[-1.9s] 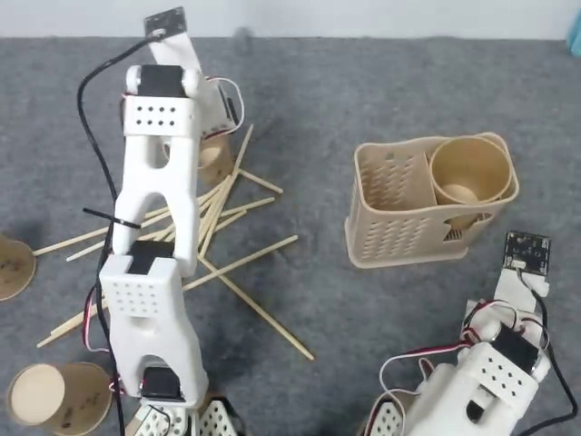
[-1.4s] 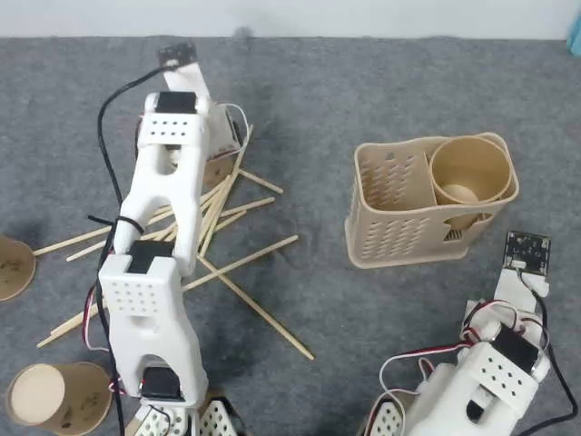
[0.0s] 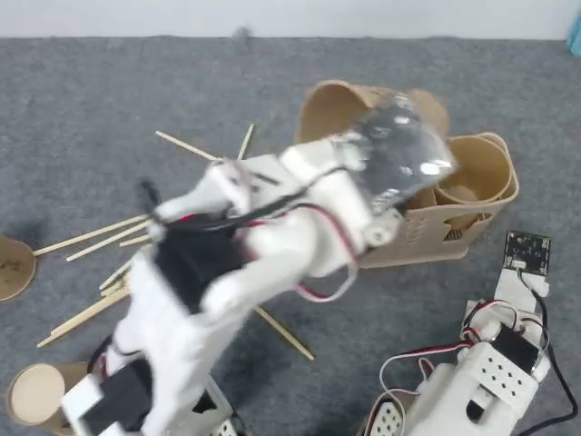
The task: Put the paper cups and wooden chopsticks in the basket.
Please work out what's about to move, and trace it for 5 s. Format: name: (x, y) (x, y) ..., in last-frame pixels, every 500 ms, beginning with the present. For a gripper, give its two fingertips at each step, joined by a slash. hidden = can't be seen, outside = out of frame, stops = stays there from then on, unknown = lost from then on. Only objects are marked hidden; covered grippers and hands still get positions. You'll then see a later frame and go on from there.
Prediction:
brown paper cup: (338, 127) (412, 154) (446, 164) (448, 161) (465, 172) (469, 175) stops
left gripper: (350, 145)/(360, 156) (415, 171)/(420, 187) (447, 179)/(450, 197) (448, 174)/(451, 208) (456, 154)/(473, 197) (321, 85)/(354, 94) (201, 100)/(237, 93) (139, 179)/(168, 174) (169, 242)/(190, 238) (175, 250)/(195, 246) (176, 251)/(195, 247)
right gripper: (487, 318)/(497, 322) (487, 318)/(497, 322) (487, 318)/(497, 322) (487, 318)/(497, 322) (487, 318)/(497, 322) (487, 318)/(497, 322) (495, 320)/(506, 324) (507, 322)/(517, 327) outside outside (524, 155)/(537, 157)

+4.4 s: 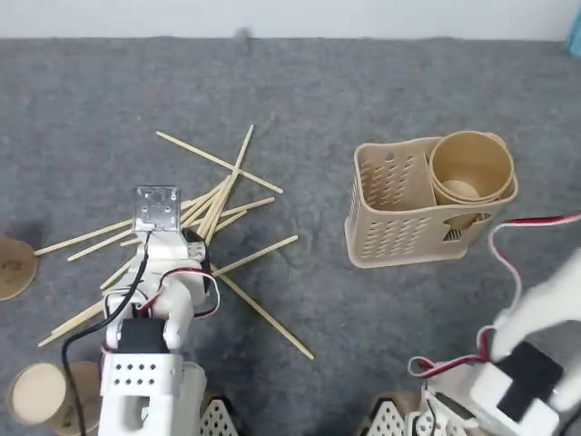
brown paper cup: (469, 175) (469, 175) (469, 175) (469, 176) (468, 176) (468, 176) (468, 176) (468, 176) (463, 177) (440, 182) (420, 185)
brown paper cup: (468, 182) (468, 182) (468, 182) (468, 182) (468, 182) (468, 182) (468, 182) (468, 182) (462, 183) (439, 188) (419, 192)
beige plastic basket: (427, 202) (427, 202) (427, 202) (427, 202) (427, 202) (427, 202) (427, 202) (427, 202) (422, 203) (401, 205) (382, 206)
right gripper: outside (535, 157)/(548, 160) (490, 167)/(503, 166) (486, 169)/(499, 168) (504, 157)/(517, 159) (512, 151)/(525, 154) (502, 154)/(516, 157) (493, 156)/(507, 160) (493, 182)/(506, 185) (472, 193)/(484, 197) (452, 197)/(464, 200)

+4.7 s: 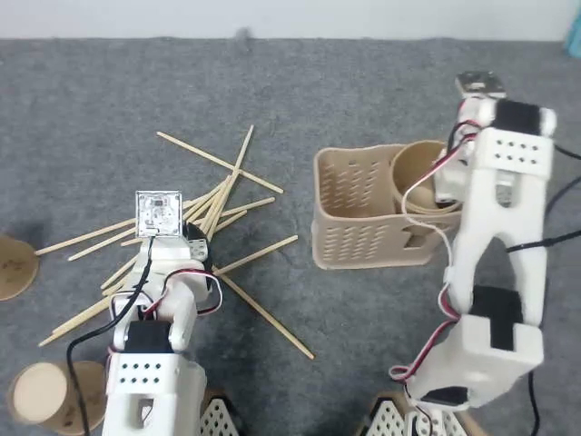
brown paper cup: (428, 184) (415, 186) (400, 188) (383, 192) (369, 195) (368, 179) stops
brown paper cup: (427, 191) (414, 192) (399, 194) (382, 197) (369, 200) (368, 185) stops
beige plastic basket: (389, 205) (378, 206) (362, 207) (345, 208) (330, 209) (328, 201) stops
wooden chopstick: (221, 272) (219, 272) (212, 275) (202, 281) (193, 285) stops
left gripper: (176, 251)/(195, 247) (177, 251)/(196, 247) (178, 251)/(196, 247) (178, 251)/(196, 247) (178, 251)/(196, 247) (178, 251)/(196, 247) (164, 258)/(183, 253) (94, 293)/(118, 283) (44, 365)/(71, 345) (44, 380)/(74, 359) (42, 387)/(76, 364)
right gripper: (459, 196)/(472, 200) (446, 198)/(459, 200) (431, 201)/(444, 203) (415, 205)/(427, 206) (403, 207)/(416, 207) (428, 218)/(441, 214) (476, 269)/(489, 268) (470, 316)/(481, 319) (450, 325)/(461, 327) stops

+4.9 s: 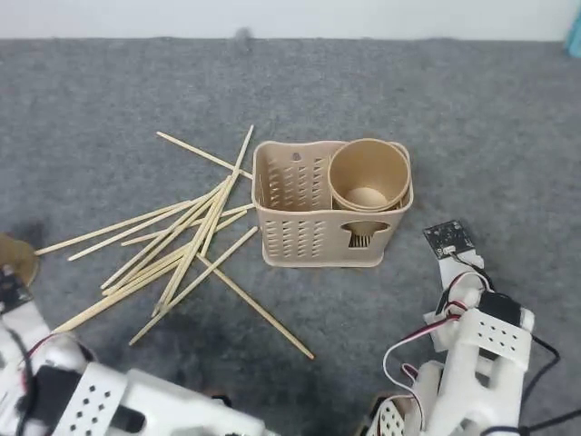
brown paper cup: hidden hidden (60, 398) (59, 397) (54, 380) (56, 339) (41, 306) (29, 296) (29, 293) stops
left gripper: (44, 392)/(77, 371) (37, 364)/(74, 339) (29, 344)/(68, 312) (23, 372)/(60, 334) (32, 364)/(68, 335) (32, 332)/(62, 307) (30, 343)/(60, 320) (32, 381)/(64, 355) (26, 386)/(57, 360) (17, 371)/(47, 346) (8, 356)/(36, 332)

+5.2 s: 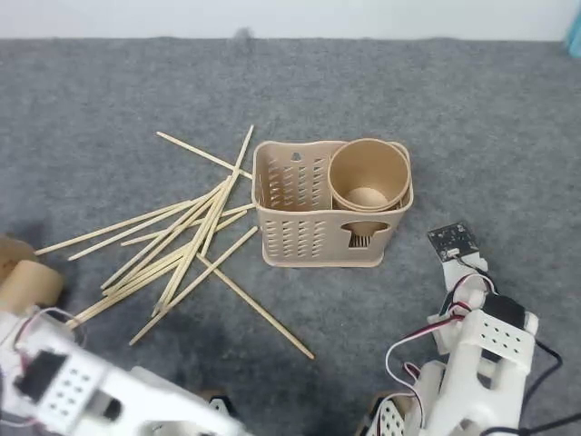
brown paper cup: (29, 290) (22, 269) (16, 253) hidden hidden (221, 111) (268, 123) (328, 138) (356, 151) (363, 164) (369, 176)
left gripper: (5, 350)/(32, 327) (6, 313)/(26, 297) (10, 280)/(25, 269) (30, 258)/(44, 248) (79, 205)/(94, 198) (181, 139)/(200, 134) (255, 139)/(274, 140) (323, 155)/(339, 162) (269, 177)/(288, 174) (134, 202)/(160, 179) (0, 227)/(32, 184)

